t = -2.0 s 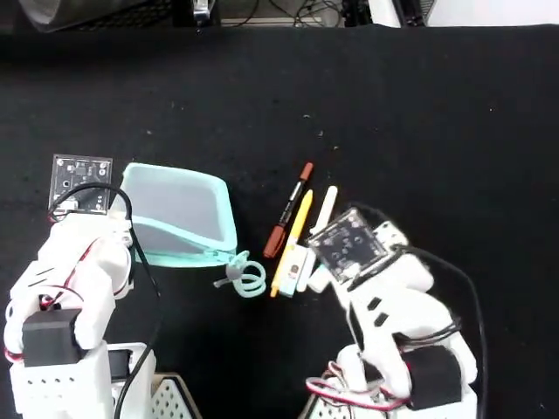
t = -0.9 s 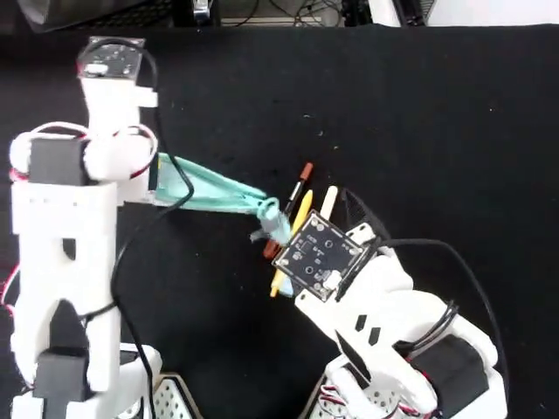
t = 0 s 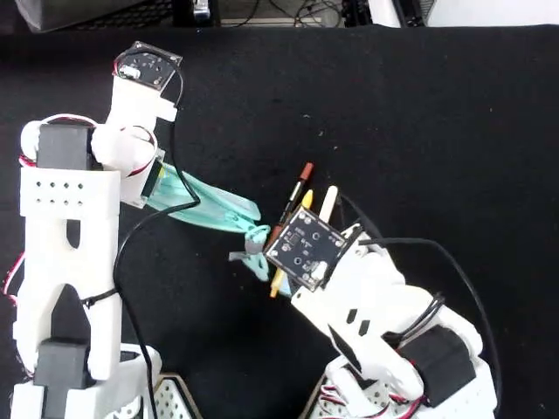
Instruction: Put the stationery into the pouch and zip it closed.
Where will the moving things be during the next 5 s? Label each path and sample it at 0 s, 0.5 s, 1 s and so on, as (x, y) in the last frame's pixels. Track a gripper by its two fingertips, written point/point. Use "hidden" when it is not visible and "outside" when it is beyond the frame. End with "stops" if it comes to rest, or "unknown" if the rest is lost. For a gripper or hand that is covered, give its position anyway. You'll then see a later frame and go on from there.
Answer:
mint mesh zipper pouch: (199, 203) (194, 239) (191, 247) (193, 243) stops
teal and white glue stick: hidden (335, 264) (335, 264) (335, 264) (331, 272) (329, 278) (329, 278) (329, 278) (337, 282) (338, 280) (352, 252)
left gripper: (148, 192)/(155, 182) (137, 227)/(143, 219) (135, 240)/(141, 233) stops
right gripper: (294, 233)/(337, 192) (327, 230)/(376, 204) (331, 240)/(372, 223) (338, 243)/(376, 232) (341, 243)/(378, 235) (344, 244)/(382, 237) (343, 258)/(379, 250) (330, 261)/(368, 251) (328, 264)/(357, 257) (328, 262)/(349, 258) (339, 234)/(359, 229)

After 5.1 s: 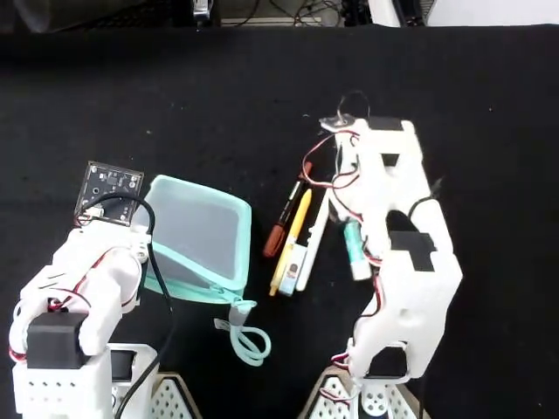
mint mesh zipper pouch: (193, 240) (193, 240) (193, 240) (193, 240) (193, 240) (193, 240) (193, 240) (193, 240) (193, 240) (193, 234) (194, 226)
teal and white glue stick: (355, 245) (362, 236) (363, 229) (362, 227) (362, 227) (362, 227) (362, 227) (366, 236) hidden hidden (182, 269)
left gripper: (134, 241)/(141, 234) (134, 241)/(141, 234) (134, 241)/(141, 234) (134, 241)/(141, 234) (134, 241)/(141, 234) (134, 241)/(141, 234) (134, 241)/(141, 234) (134, 241)/(141, 234) (134, 241)/(141, 234) (135, 234)/(141, 227) (135, 226)/(141, 218)
right gripper: (342, 227)/(362, 222) (346, 221)/(364, 213) (346, 216)/(364, 207) (345, 215)/(363, 205) (344, 216)/(363, 206) (342, 217)/(363, 206) (341, 218)/(363, 207) (348, 223)/(366, 213) (342, 205)/(360, 196) (271, 228)/(287, 210) (184, 262)/(198, 234)

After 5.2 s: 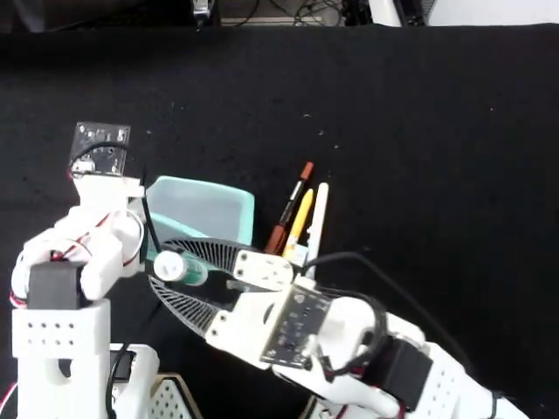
mint mesh zipper pouch: (194, 223) (194, 219) (192, 214) (185, 202) (184, 198) (184, 194) stops
teal and white glue stick: (182, 269) (187, 224) (188, 214) hidden hidden (171, 196) stops
left gripper: (135, 223)/(141, 215) (135, 221)/(141, 213) (135, 218)/(140, 210) (131, 209)/(136, 201) (132, 200)/(137, 191) (132, 191)/(137, 181) (134, 187)/(138, 177) stops
right gripper: (149, 276)/(162, 244) (161, 223)/(176, 198) (164, 206)/(182, 178) (183, 182)/(216, 137) (245, 183)/(282, 152) (306, 184)/(349, 167) (327, 191)/(367, 181) (320, 203)/(353, 196) (306, 205)/(336, 196) (309, 207)/(337, 198) (312, 208)/(338, 200)

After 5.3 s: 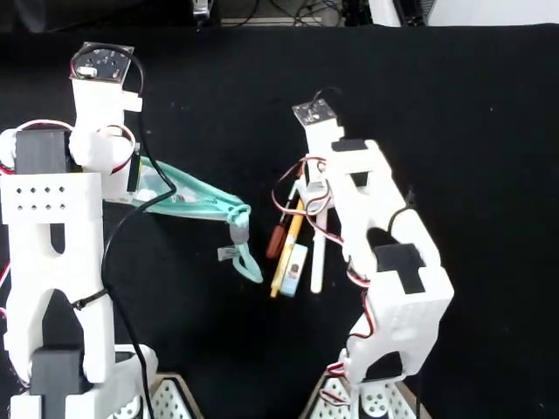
white pen: (320, 238) (320, 238) (322, 241) (320, 231) (303, 180) (248, 178) (183, 187) (182, 199) stops
right gripper: (314, 209)/(339, 201) (315, 204)/(335, 199) (313, 200)/(328, 197) (305, 189)/(318, 185) (284, 153)/(303, 143) (228, 163)/(245, 147) (163, 184)/(176, 163) (192, 188)/(213, 160) (260, 178)/(297, 152) (297, 190)/(335, 185) (292, 199)/(321, 197)

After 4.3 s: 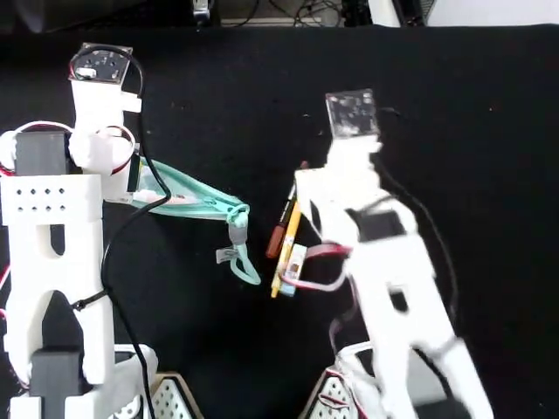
yellow pen: (287, 243) (286, 241) (284, 239) (288, 242) (295, 240) (298, 211) (269, 185) (221, 167) (196, 155) (195, 159) (191, 176)
light blue and white eraser: (293, 270) (293, 270) (293, 270) (299, 271) (304, 271) (307, 271) hidden hidden hidden hidden hidden
right gripper: (300, 187)/(341, 181) (294, 195)/(326, 193) (289, 204)/(312, 204) (288, 206)/(305, 206) (289, 199)/(302, 199) (289, 166)/(304, 161) (264, 167)/(284, 149) (213, 155)/(231, 135) (181, 140)/(199, 121) (178, 145)/(197, 123) (174, 166)/(197, 137)

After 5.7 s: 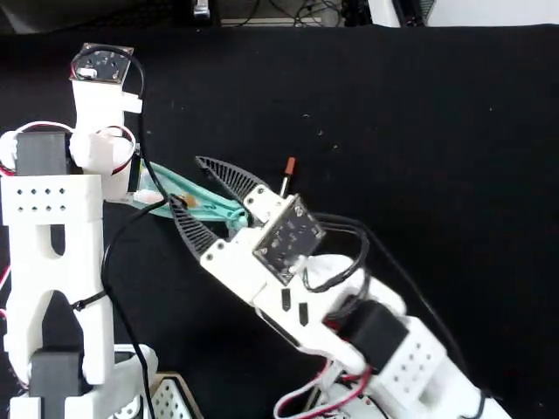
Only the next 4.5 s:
black marker with red caps: (280, 207) (280, 207) (280, 207) (280, 207) (277, 210) (310, 226) (320, 237) (321, 236) (329, 216) (307, 168)
right gripper: (169, 196)/(196, 157) (267, 169)/(305, 153) (292, 171)/(330, 169) (280, 180)/(309, 183) (273, 179)/(289, 179) (303, 190)/(315, 190) (313, 193)/(325, 193) (314, 188)/(327, 188) (320, 163)/(332, 162) (289, 116)/(312, 109)

